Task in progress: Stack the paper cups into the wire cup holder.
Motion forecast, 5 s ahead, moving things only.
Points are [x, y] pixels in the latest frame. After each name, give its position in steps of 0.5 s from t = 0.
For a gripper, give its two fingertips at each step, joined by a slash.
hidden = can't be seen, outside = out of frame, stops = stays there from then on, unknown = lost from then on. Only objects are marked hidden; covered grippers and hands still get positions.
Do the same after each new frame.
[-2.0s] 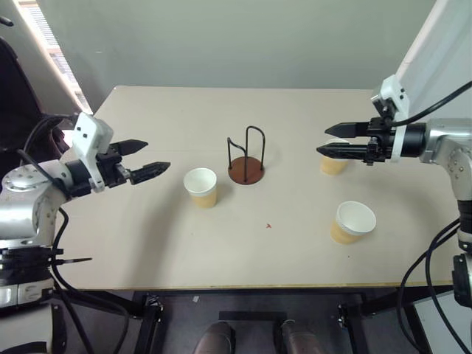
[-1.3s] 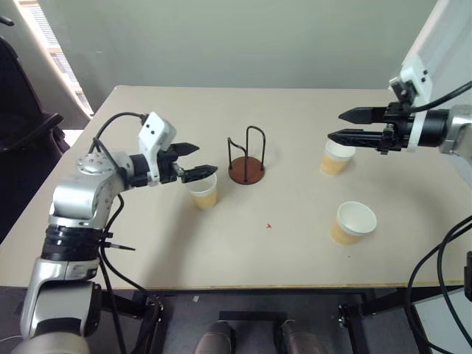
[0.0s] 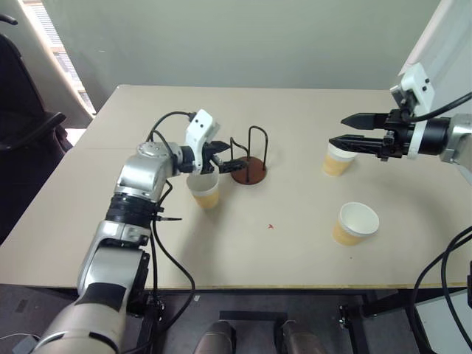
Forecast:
wire cup holder with round wooden base: [248, 159] [248, 159] [248, 159] [251, 154] [260, 157] [278, 180] [282, 207] stops
left gripper: [231, 147]/[249, 163] [242, 147]/[257, 165] [249, 150]/[263, 169] [248, 146]/[255, 152] [258, 151]/[261, 153] [273, 171]/[275, 174] [280, 198]/[282, 201] [270, 196]/[274, 222] [249, 180]/[252, 213] [238, 156]/[245, 190] [237, 157]/[245, 190]
right gripper: [341, 122]/[329, 140] [341, 122]/[329, 141] [344, 124]/[332, 142] [344, 125]/[331, 144] [348, 132]/[336, 152] [366, 155]/[357, 178] [366, 154]/[356, 178] [346, 141]/[338, 165] [337, 130]/[329, 153] [339, 146]/[334, 167] [337, 157]/[339, 171]

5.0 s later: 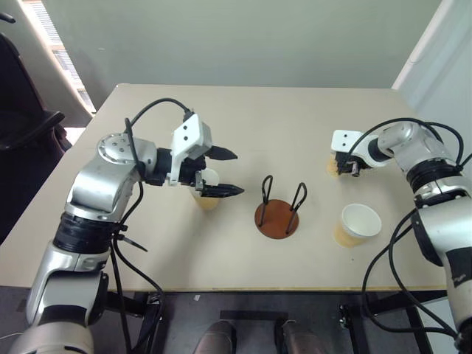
tan and white paper cup: [339, 157] [327, 139] [299, 172] [280, 196] [279, 202] [279, 202] [279, 202] [280, 202] stops
tan and white paper cup: [203, 188] [203, 188] [203, 188] [203, 188] [203, 188] [203, 188] [199, 188] [214, 179] [244, 165] [273, 155] [282, 166]
left gripper: [237, 157]/[245, 190] [235, 171]/[238, 204] [235, 171]/[239, 204] [235, 172]/[238, 204] [215, 158]/[222, 190] [202, 178]/[208, 209] [199, 189]/[204, 207] [217, 189]/[221, 196] [244, 176]/[249, 184] [270, 167]/[276, 176] [278, 177]/[284, 185]
right gripper: [337, 157]/[339, 171] [334, 142]/[330, 150] [307, 178]/[304, 187] [288, 180]/[296, 197] [280, 147]/[283, 171] [287, 135]/[287, 158] [291, 126]/[290, 150] [303, 130]/[301, 154] [318, 143]/[315, 165] [334, 152]/[329, 173] [343, 170]/[339, 193]

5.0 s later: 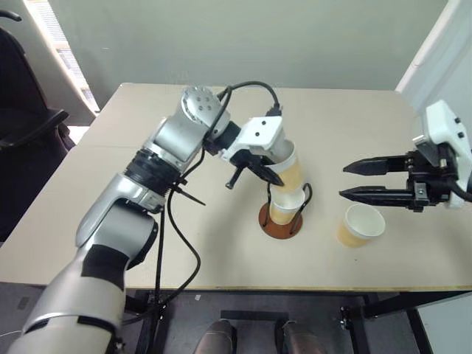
tan and white paper cup: [282, 166] [285, 178] [289, 187] [287, 198] [286, 200] [286, 200] [286, 200] [283, 201] stops
tan and white paper cup: [356, 223] [356, 223] [356, 223] [356, 223] [356, 223] [356, 223] [355, 220] [330, 169] [299, 163] [288, 185] [283, 198]
left gripper: [278, 177]/[284, 185] [281, 189]/[286, 197] [302, 179]/[286, 207] [302, 155]/[287, 191] [260, 142]/[255, 176] [246, 147]/[243, 181] [230, 155]/[227, 188] [230, 158]/[227, 191] stops
right gripper: [343, 170]/[339, 193] [342, 171]/[339, 194] [347, 174]/[343, 198] [352, 185]/[349, 208] [371, 219]/[369, 240] [355, 221]/[355, 253] [355, 220]/[353, 226] [334, 170]/[331, 177] [302, 163]/[299, 170] [290, 172]/[290, 189] [282, 165]/[285, 196]

